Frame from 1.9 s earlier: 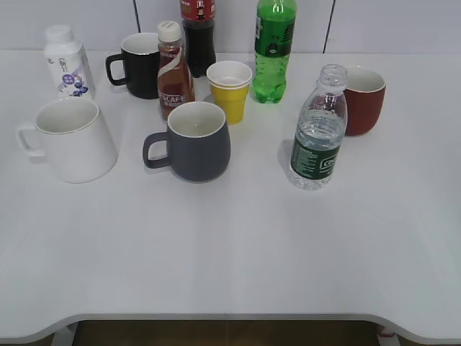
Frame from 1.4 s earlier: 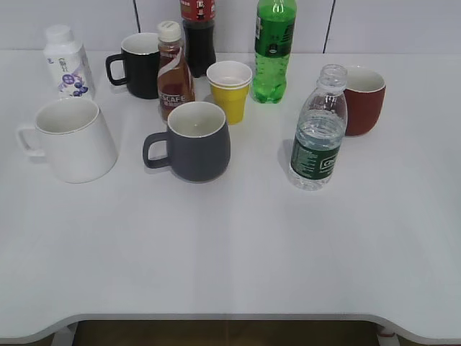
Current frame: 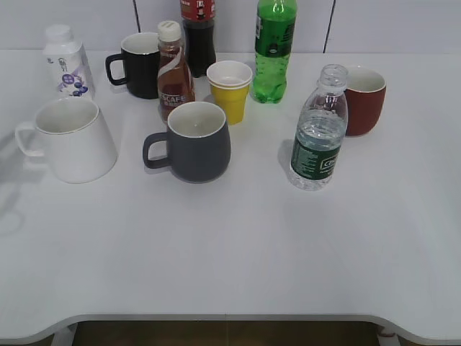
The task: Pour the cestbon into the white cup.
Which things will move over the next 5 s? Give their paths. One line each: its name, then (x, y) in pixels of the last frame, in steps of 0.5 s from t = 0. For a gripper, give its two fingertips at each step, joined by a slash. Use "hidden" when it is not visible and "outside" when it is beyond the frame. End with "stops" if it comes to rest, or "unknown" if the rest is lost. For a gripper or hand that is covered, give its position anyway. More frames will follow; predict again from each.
white mug: (73, 140) (73, 140) (73, 140) (73, 140) (72, 132) (69, 117) (67, 102) (95, 115) (152, 152) (187, 156) (187, 168)
clear Cestbon water bottle: (319, 130) (319, 130) (319, 130) (319, 130) (319, 130) (319, 130) (319, 130) (313, 115) (300, 87) (263, 63) (259, 72)
robot's left gripper: outside outside (3, 162)/(25, 165) (11, 136)/(33, 138) (36, 131)/(39, 131) (21, 87)/(23, 88) (13, 55)/(16, 56) (49, 65)/(51, 66) (124, 102)/(126, 103) (160, 112)/(161, 113) (162, 119)/(164, 120)
robot's right gripper: outside outside outside outside outside outside (362, 152)/(406, 140) (297, 150)/(336, 141) (279, 128)/(306, 110) (255, 93)/(266, 52) (258, 92)/(258, 48)

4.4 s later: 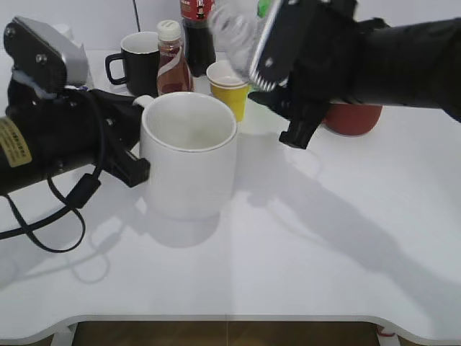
white mug: (187, 154) (187, 166) (193, 185) (194, 186) (194, 186) (194, 186) (185, 171) (148, 126) (104, 129) (84, 132) (84, 135)
clear Cestbon water bottle: (264, 62) (259, 72) (254, 63) (245, 54) (243, 44) (242, 34) (259, 47) (300, 35) (336, 61) (354, 74) (354, 74)
robot's left gripper: (160, 109)/(162, 110) (160, 115)/(161, 116) (168, 135)/(169, 136) (168, 133)/(170, 134) (168, 133)/(170, 134) (168, 133)/(170, 135) (166, 130)/(167, 131) (93, 61)/(95, 62) (30, 68)/(32, 69) (50, 117)/(52, 117) (44, 113)/(56, 115)
robot's right gripper: (256, 93)/(270, 53) (259, 94)/(259, 51) (256, 80)/(248, 36) (243, 63)/(232, 20) (243, 59)/(231, 17) (245, 33)/outside (247, 76)/(250, 32) (281, 32)/(313, 19) (318, 91)/(346, 82) (317, 96)/(345, 87) (317, 96)/(345, 87)

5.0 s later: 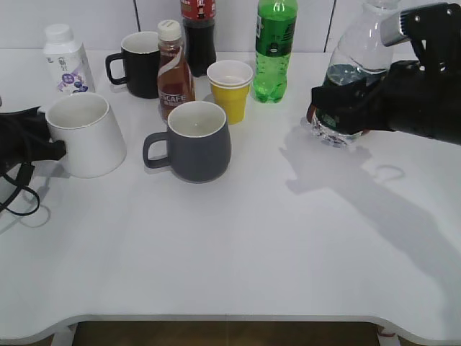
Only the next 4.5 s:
clear Cestbon water bottle: (354, 74) (352, 72) (331, 109) (324, 121) (321, 128) stops
robot's left gripper: (44, 113)/(56, 115) (36, 122)/(51, 125) (23, 152)/(38, 155) outside/(16, 128) outside outside stops
robot's right gripper: (317, 96)/(345, 87) (315, 95)/(342, 85) (299, 131)/(324, 121) (291, 135)/(325, 119) (357, 52)/(408, 27) outside outside stops

